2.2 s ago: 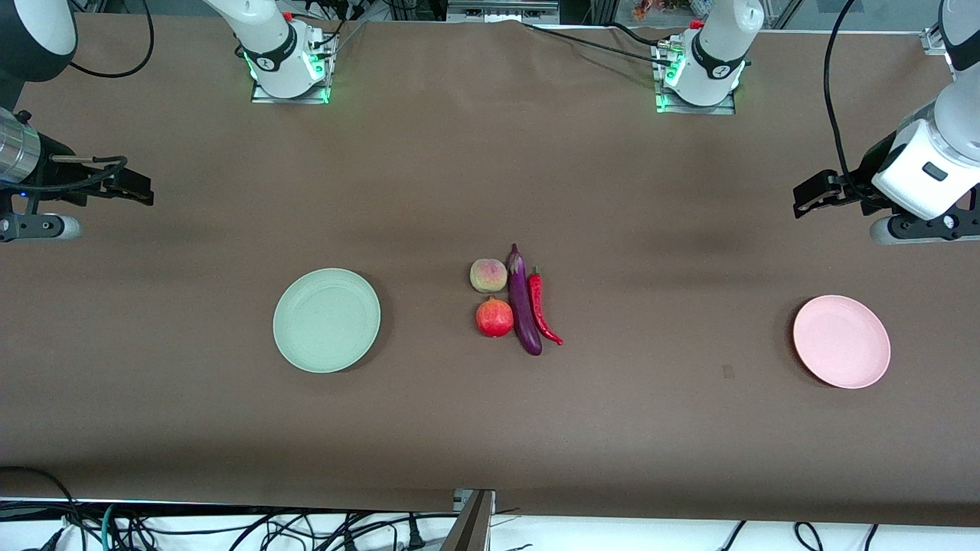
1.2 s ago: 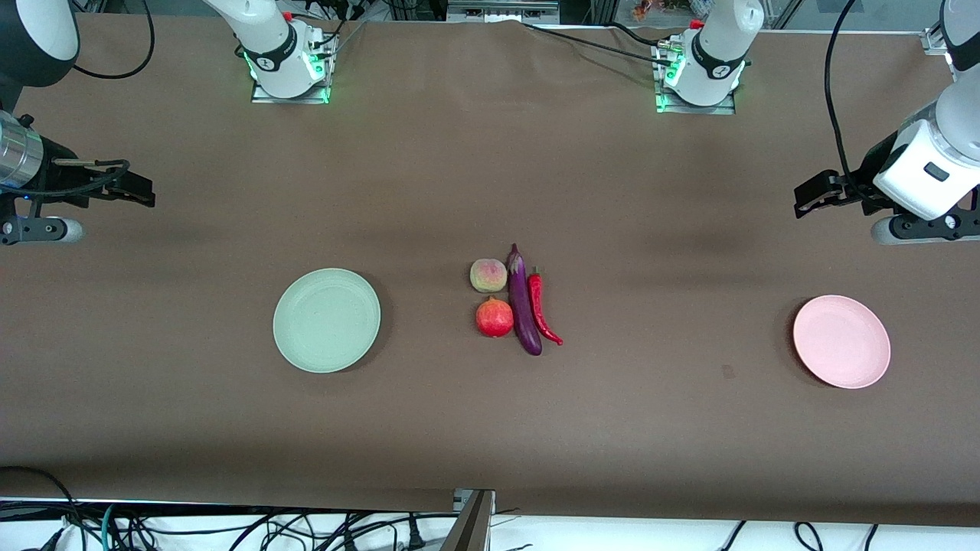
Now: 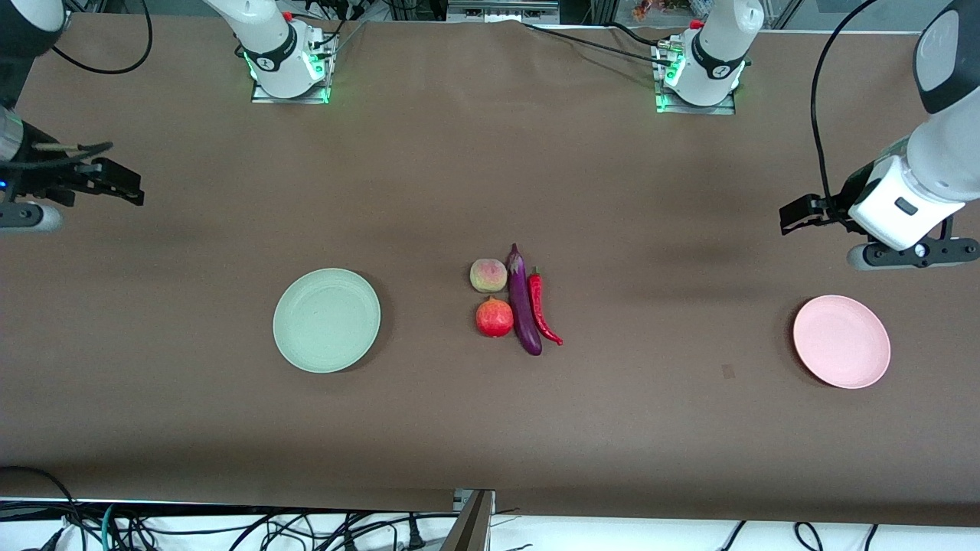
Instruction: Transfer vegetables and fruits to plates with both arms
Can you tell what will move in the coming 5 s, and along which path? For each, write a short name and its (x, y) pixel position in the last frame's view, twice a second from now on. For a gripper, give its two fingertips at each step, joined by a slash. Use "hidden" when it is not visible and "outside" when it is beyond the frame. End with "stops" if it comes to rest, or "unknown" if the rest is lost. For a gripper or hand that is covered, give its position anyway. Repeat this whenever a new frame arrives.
red chili pepper: (541, 309) (541, 309) (541, 309) (541, 309) (540, 309) (539, 309) (569, 311) (601, 312) (656, 315) (793, 323) (839, 334)
robot's left gripper: (785, 228)/(845, 225) (764, 239)/(820, 237) (634, 288)/(676, 279) (540, 305)/(578, 293) (535, 309)/(571, 295) (528, 308)/(559, 296) (532, 307)/(555, 298) (550, 315)/(557, 312) (647, 317)/(655, 317) (795, 313)/(803, 316) (837, 320)/(854, 327)
robot's right gripper: (76, 201)/(139, 200) (51, 171)/(118, 170) (70, 177)/(136, 175) (94, 190)/(156, 187) (122, 203)/(182, 198) (167, 229)/(222, 222) (218, 257)/(267, 248) (279, 260)/(328, 258) (371, 270)/(417, 271) (436, 266)/(478, 273) (459, 269)/(498, 275)

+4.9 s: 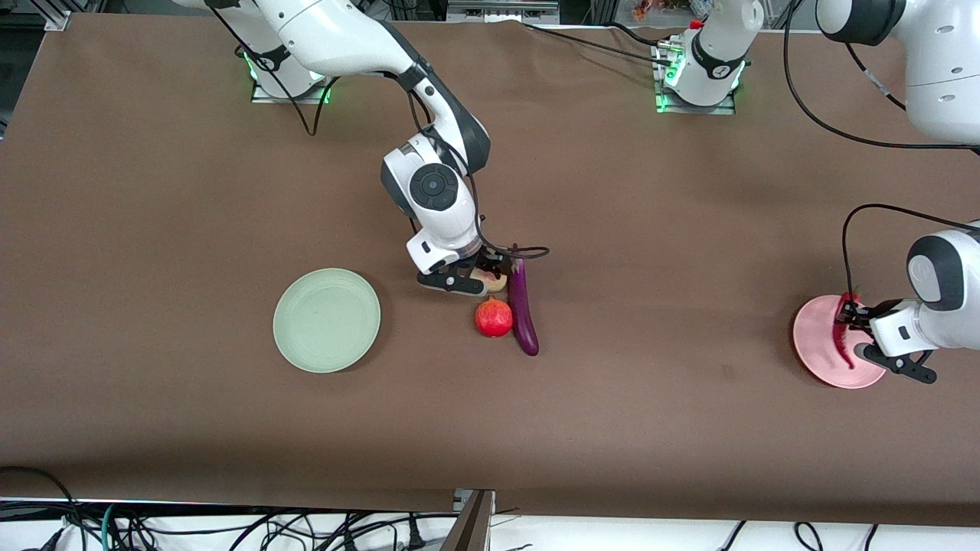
pale pink-green peach: (488, 275) (488, 277) (487, 278) (479, 279) (425, 292) (329, 319) (293, 325) stops
red pomegranate: (493, 317) (493, 317) (493, 317) (492, 316) (480, 317) (439, 319) (404, 316) (417, 315) stops
long purple eggplant: (522, 302) (522, 302) (522, 302) (521, 302) (520, 302) (521, 302) (562, 309) (669, 330) (780, 335) (825, 329) (818, 325)
robot's left gripper: (838, 319)/(851, 324) (815, 322)/(855, 341) (688, 325)/(722, 334) (541, 321)/(578, 313) (504, 314)/(538, 306) (504, 312)/(526, 307) (539, 329)/(539, 329) (644, 339)/(644, 339) (775, 345)/(775, 345) (807, 331)/(810, 333) (809, 323)/(836, 335)
robot's right gripper: (457, 268)/(497, 275) (466, 272)/(504, 278) (470, 277)/(503, 281) (471, 280)/(504, 284) (408, 289)/(445, 291) (290, 326)/(328, 323) (274, 327)/(311, 325) (279, 324)/(314, 322) (268, 330)/(311, 328) (322, 321)/(366, 324) (388, 317)/(429, 322)

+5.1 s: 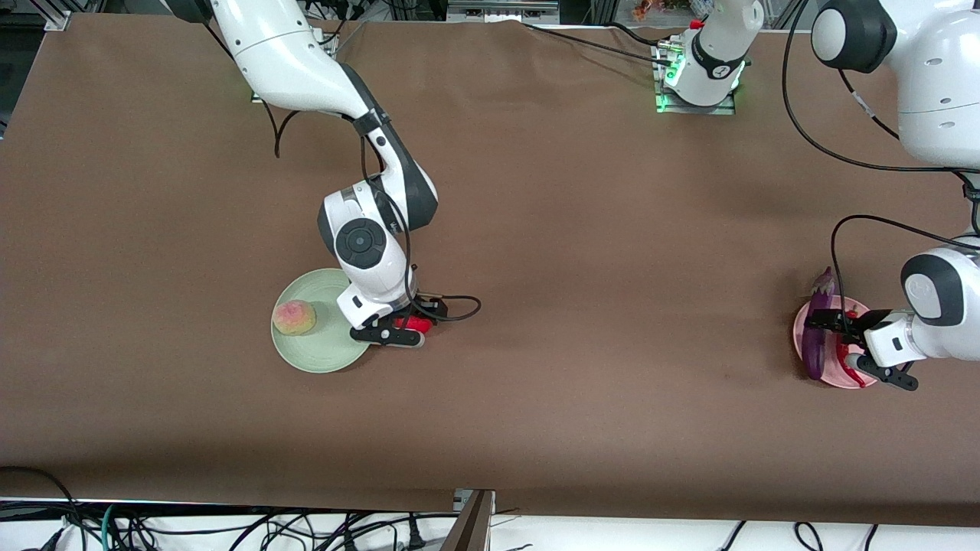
red pomegranate: (413, 318) (418, 318) (411, 317) (372, 317) (336, 322) (332, 323) (341, 318) (350, 313) (357, 309) stops
robot's left gripper: (808, 322)/(842, 338) (844, 323)/(883, 342) (853, 322)/(895, 342) (895, 292)/(950, 314) (905, 190)/(970, 202) (833, 205)/(892, 209) (814, 202)/(872, 205) (819, 205)/(877, 204) (815, 206)/(871, 206) (844, 215)/(900, 213) (844, 221)/(900, 218)
robot's right gripper: (392, 317)/(433, 321) (394, 321)/(434, 324) (400, 322)/(436, 323) (350, 319)/(388, 320) (309, 316)/(346, 320) (312, 319)/(348, 322) (312, 327)/(356, 329) (238, 287)/(292, 286) (157, 231)/(215, 234) (121, 207)/(179, 212) (87, 186)/(149, 190)

